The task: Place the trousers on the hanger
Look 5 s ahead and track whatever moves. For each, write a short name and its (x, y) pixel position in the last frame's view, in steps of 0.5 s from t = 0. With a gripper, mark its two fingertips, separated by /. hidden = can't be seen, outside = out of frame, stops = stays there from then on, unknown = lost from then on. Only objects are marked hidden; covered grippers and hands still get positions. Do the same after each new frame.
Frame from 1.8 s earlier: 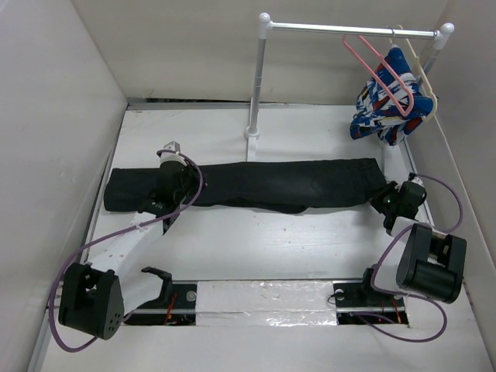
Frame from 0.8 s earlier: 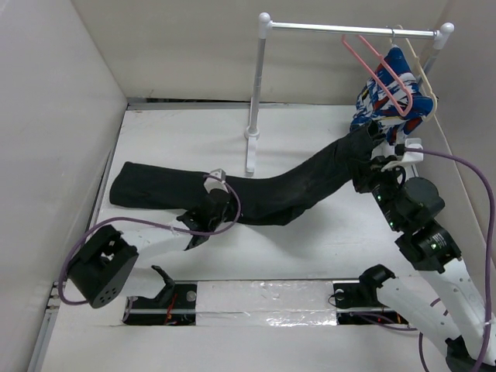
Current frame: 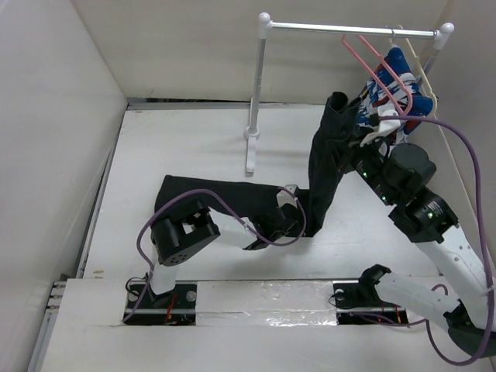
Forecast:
black trousers: (271, 190) (261, 186) (219, 202) (213, 204) stops
pink hanger: (382, 74) (382, 74) (382, 74) (382, 74) (382, 74) (382, 74) (382, 74) (382, 74) (377, 74) (373, 67) (364, 82)
robot's left gripper: (306, 224)/(306, 224) (215, 151)/(220, 150) (154, 160)/(160, 158) (181, 172)/(188, 169) (226, 197)/(233, 196) (244, 210)/(244, 210) (266, 192)/(266, 192) (255, 193)/(259, 194) (254, 195)/(258, 196) stops
robot's right gripper: (327, 138)/(329, 137) (264, 128)/(266, 127) (154, 186)/(170, 171) (205, 211)/(208, 207) (269, 218)/(269, 218) (297, 199)/(297, 199) (379, 92)/(379, 92) (393, 65)/(417, 65) (392, 85)/(408, 83) (389, 84)/(390, 84) (382, 92)/(383, 92)

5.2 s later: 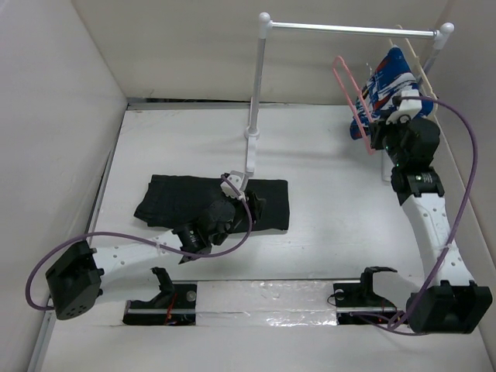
pink hanger: (356, 102) (312, 175) (303, 184) (306, 184) (309, 181) (302, 202) (295, 203) (288, 203) (283, 204) stops
robot's left gripper: (254, 196)/(262, 199) (285, 190)/(293, 192) (309, 194)/(316, 194) (314, 191)/(322, 191) (318, 191)/(319, 191) (299, 210)/(299, 210) (286, 218)/(286, 218) (281, 212)/(281, 212) stops
robot's right gripper: (371, 122)/(371, 122) (328, 189)/(329, 189) (320, 199)/(320, 199) (320, 201)/(321, 201) (318, 204)/(319, 204) (311, 208)/(325, 205) (301, 211)/(301, 211) (282, 202)/(289, 200) stops

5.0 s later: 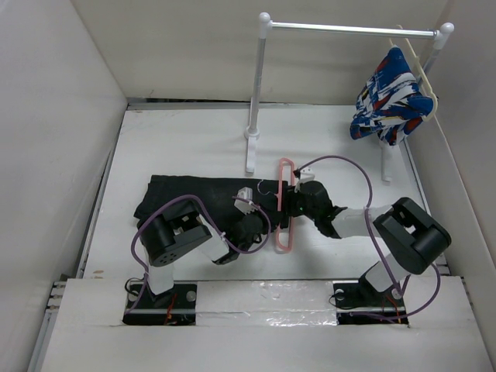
black trousers: (214, 204) (214, 204) (214, 205) (214, 205) (227, 203) (247, 203) (250, 206) (252, 210) (255, 211) (255, 212) (259, 214)
pink hanger: (284, 204) (283, 204) (282, 204) (283, 203) (279, 203) (271, 203) (264, 206) (257, 208) (263, 208) (262, 208) (268, 210)
robot's left gripper: (280, 212)/(280, 212) (278, 212)/(278, 212) (279, 212)/(279, 212) (278, 211)/(278, 211) (277, 210)/(277, 210) (264, 213)/(264, 212) (252, 214)/(252, 214) (251, 214)/(251, 214) (259, 215)/(259, 214) (259, 215)/(259, 215) (264, 217)/(264, 217)
robot's right gripper: (281, 202)/(288, 200) (284, 203)/(285, 203) (283, 206)/(290, 204) (281, 211)/(289, 209) (296, 201)/(296, 201) (330, 192)/(330, 192) (336, 197)/(336, 197) (331, 202)/(337, 202) (290, 206)/(291, 205) (262, 216)/(272, 213) (259, 205)/(268, 203)

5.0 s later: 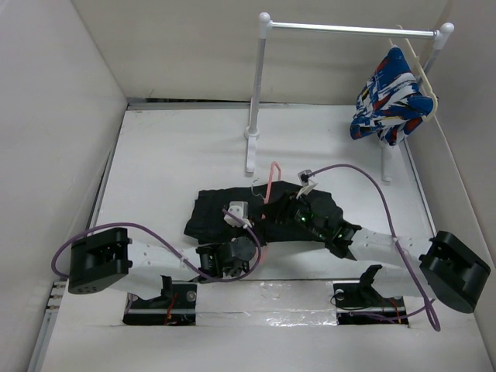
black trousers: (259, 214) (254, 214) (251, 210) (245, 196) (263, 162) (287, 121) (310, 93) (322, 91) (325, 92) (318, 102) (327, 92)
pink hanger: (268, 210) (262, 209) (261, 205) (256, 191) (268, 153) (288, 105) (307, 72) (320, 66) (327, 66) (323, 71) (329, 67)
robot's left gripper: (264, 217)/(264, 217) (259, 219)/(259, 219) (257, 217)/(257, 217) (256, 209)/(256, 209) (230, 183)/(233, 183) (228, 192)/(232, 192) (234, 202)/(238, 201) (237, 204)/(242, 204) (239, 205)/(245, 205) (241, 207)/(251, 207) (234, 208)/(249, 208)
robot's right gripper: (259, 205)/(267, 203) (255, 208)/(262, 206) (251, 209)/(255, 209) (250, 197)/(252, 196) (268, 163)/(268, 163) (284, 93)/(284, 95) (309, 61)/(309, 63) (325, 49)/(325, 51) (326, 53)/(327, 60) (347, 73)/(353, 83) (321, 183)/(332, 178)

